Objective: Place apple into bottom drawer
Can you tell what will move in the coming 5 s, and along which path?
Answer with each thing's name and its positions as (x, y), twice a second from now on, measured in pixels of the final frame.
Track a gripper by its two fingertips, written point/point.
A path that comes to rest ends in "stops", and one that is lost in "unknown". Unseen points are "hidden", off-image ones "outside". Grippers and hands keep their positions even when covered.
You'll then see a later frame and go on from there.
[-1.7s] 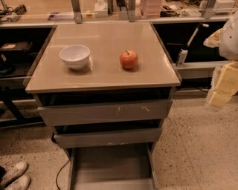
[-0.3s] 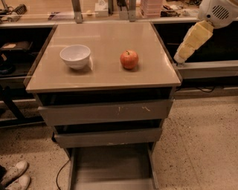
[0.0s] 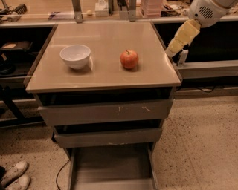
robot gripper with yellow fingers: (169, 55)/(173, 45) (165, 56)/(170, 46) (154, 58)/(159, 48) (139, 60)/(144, 50) (131, 63)/(136, 52) (126, 66)/(131, 54) (122, 69)/(126, 56) (123, 71)/(126, 58) (123, 72)/(127, 59) (125, 71)/(128, 60) (126, 70)/(128, 61)

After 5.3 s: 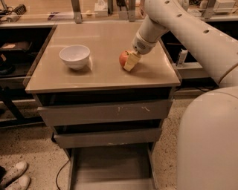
red apple: (128, 60) (127, 60) (127, 60) (135, 63) (140, 70) (143, 80) (147, 95) (150, 118) (150, 120) (143, 130) (136, 137)
robot gripper with yellow fingers: (126, 70)/(128, 62) (126, 71)/(127, 62) (126, 71)/(127, 62) (133, 74)/(134, 64) (137, 82)/(138, 72) (139, 94)/(141, 82) (142, 109)/(144, 96) (145, 133)/(147, 118) (145, 135)/(147, 121) (137, 144)/(139, 130) (129, 150)/(132, 137)

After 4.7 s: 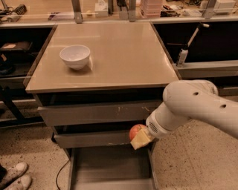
red apple: (139, 134) (134, 138) (127, 144) (121, 151) (116, 156) (113, 160) (111, 163) (109, 172) (108, 177) (107, 179) (107, 176)
robot gripper with yellow fingers: (133, 147)/(135, 134) (128, 151)/(130, 138) (121, 156)/(124, 144) (114, 161)/(117, 151) (109, 166)/(112, 157) (106, 168)/(109, 161) (105, 169)/(107, 164) (103, 176)/(106, 174) (102, 181)/(105, 180) (101, 181)/(104, 182) (101, 177)/(104, 179)

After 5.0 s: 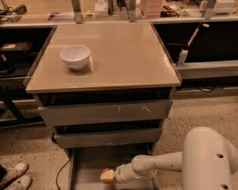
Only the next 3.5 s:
red apple: (107, 176) (109, 173) (110, 172) (110, 171) (110, 173) stops
robot gripper with yellow fingers: (101, 177)/(104, 179) (102, 174)/(106, 177) (103, 171)/(107, 176) stops

